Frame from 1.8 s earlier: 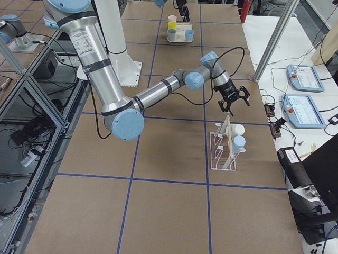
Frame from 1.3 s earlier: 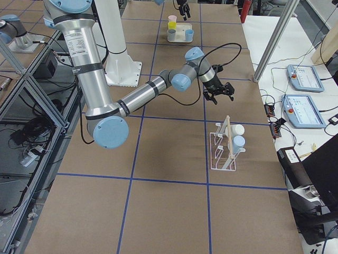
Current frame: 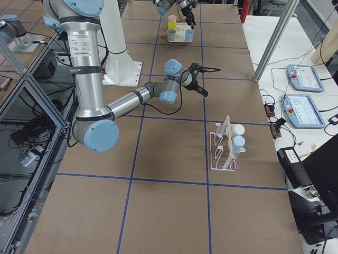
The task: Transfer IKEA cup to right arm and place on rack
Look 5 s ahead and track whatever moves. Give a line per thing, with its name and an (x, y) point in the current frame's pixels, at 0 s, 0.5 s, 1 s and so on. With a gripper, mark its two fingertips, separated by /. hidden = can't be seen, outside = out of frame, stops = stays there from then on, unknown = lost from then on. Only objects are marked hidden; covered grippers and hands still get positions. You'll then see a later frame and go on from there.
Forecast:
light blue cup: (189, 35) (189, 35) (189, 35) (188, 32) (187, 28) (186, 25) (183, 29) (180, 34) (177, 39) (176, 40) (176, 42)
robot's left gripper: (194, 27)/(192, 31) (192, 31)/(191, 33) (191, 32)/(191, 33) (192, 31)/(192, 31) (194, 24)/(194, 24) (191, 24)/(191, 24) (183, 28)/(183, 28) (182, 35)/(182, 35) (179, 40)/(179, 40) (178, 42)/(178, 42) (179, 43)/(179, 43)
robot's right gripper: (196, 90)/(207, 95) (196, 90)/(207, 95) (196, 89)/(207, 95) (196, 87)/(206, 93) (192, 77)/(202, 82) (180, 67)/(192, 71) (172, 56)/(183, 60) (168, 51)/(179, 55) (168, 47)/(178, 51) stops

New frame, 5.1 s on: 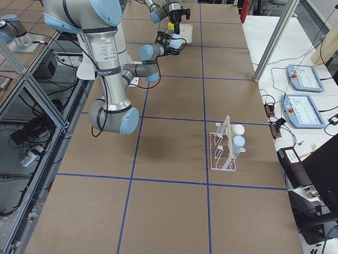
light blue cup: (176, 42) (176, 42) (177, 43) (182, 45) (193, 60) (207, 81) (213, 98) (214, 111) (215, 120) (217, 122) (218, 123)
robot's left gripper: (179, 43)/(179, 43) (179, 42)/(179, 42) (179, 42)/(179, 40) (185, 38)/(184, 34) (192, 32)/(189, 32) stops
robot's right gripper: (168, 46)/(179, 50) (170, 46)/(178, 49) (171, 46)/(178, 50) (175, 50)/(182, 53) (187, 59)/(195, 62) (201, 80)/(211, 81) (206, 107)/(218, 105) (210, 124)/(222, 120) (211, 125)/(222, 120) (214, 126)/(225, 121) (217, 126)/(227, 120)

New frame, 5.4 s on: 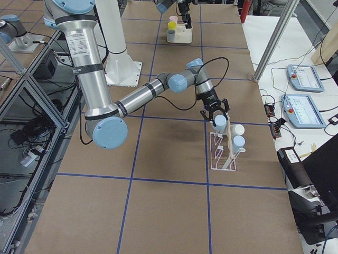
light blue cup: (219, 123) (218, 126) (216, 128) stops
robot's left gripper: (191, 30)/(188, 30) (191, 30)/(188, 30) (191, 30)/(188, 30) (190, 27)/(186, 28) (191, 19)/(186, 22) (189, 11)/(183, 16) (184, 10)/(178, 15) (182, 12)/(177, 16) (181, 13)/(175, 17) (179, 16)/(175, 19) (177, 19)/(176, 20)
robot's right gripper: (216, 126)/(227, 121) (216, 126)/(227, 120) (214, 125)/(228, 117) (216, 116)/(230, 107) (208, 105)/(223, 99) (195, 88)/(208, 89) (189, 76)/(199, 81) stops

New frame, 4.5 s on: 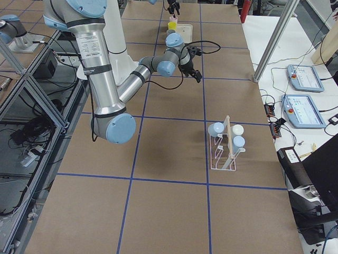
pink cup: (173, 21) (173, 21) (175, 19) (178, 16) (181, 12) (181, 13) (180, 16) (179, 19) (176, 26) (172, 33) (171, 36)
robot's left gripper: (179, 16)/(175, 19) (177, 19)/(176, 20) (177, 19)/(176, 20) (176, 19)/(175, 19) (181, 12)/(181, 12) (188, 3)/(188, 3) (188, 4)/(188, 4) (180, 20)/(180, 20) (176, 28)/(176, 28) (174, 32)/(174, 32) (173, 35)/(173, 35)
robot's right gripper: (188, 77)/(199, 82) (188, 77)/(199, 82) (188, 77)/(199, 82) (188, 77)/(199, 82) (186, 74)/(196, 78) (181, 65)/(192, 70) (174, 54)/(184, 58) (169, 47)/(179, 51) (167, 44)/(177, 48) stops

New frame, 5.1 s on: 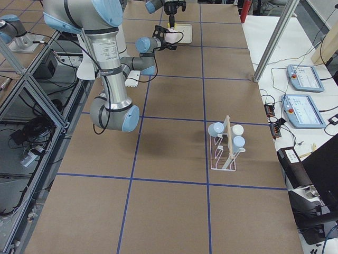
pink cup: (171, 36) (172, 36) (172, 38) (173, 39) (174, 41) (186, 55) (198, 70) (207, 88) (213, 109) (220, 131) (220, 131)
robot's left gripper: (173, 35)/(173, 35) (174, 37)/(174, 37) (173, 37)/(173, 37) (173, 36)/(173, 36) (177, 33)/(176, 30) (182, 31)/(180, 29) stops
robot's right gripper: (165, 42)/(176, 46) (165, 41)/(175, 46) (166, 41)/(175, 45) (167, 41)/(175, 45) (169, 44)/(177, 47) (179, 58)/(186, 61) (194, 77)/(202, 78) (207, 102)/(217, 101) (210, 129)/(222, 125) (216, 140)/(228, 134) (218, 139)/(229, 131)

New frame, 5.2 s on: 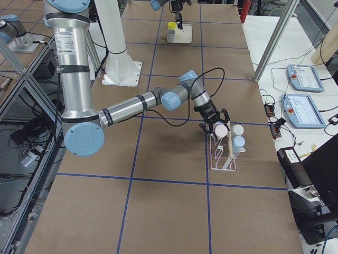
pink cup: (220, 131) (220, 134) (220, 135) (219, 136) (219, 137) (218, 138) stops
robot's left gripper: (182, 31)/(180, 30) (182, 31)/(180, 30) (182, 31)/(180, 30) (182, 31)/(180, 30) (182, 31)/(180, 30) (182, 31)/(180, 30) (181, 31)/(180, 30) (181, 31)/(180, 30) (180, 27)/(178, 27) (183, 19)/(179, 21) (186, 17)/(181, 21)
robot's right gripper: (218, 138)/(228, 131) (219, 140)/(229, 133) (221, 140)/(230, 133) (220, 141)/(229, 133) (219, 142)/(228, 135) (219, 142)/(228, 135) (219, 142)/(228, 134) (217, 141)/(229, 131) (215, 132)/(228, 121) (206, 121)/(220, 115) (196, 107)/(208, 109)

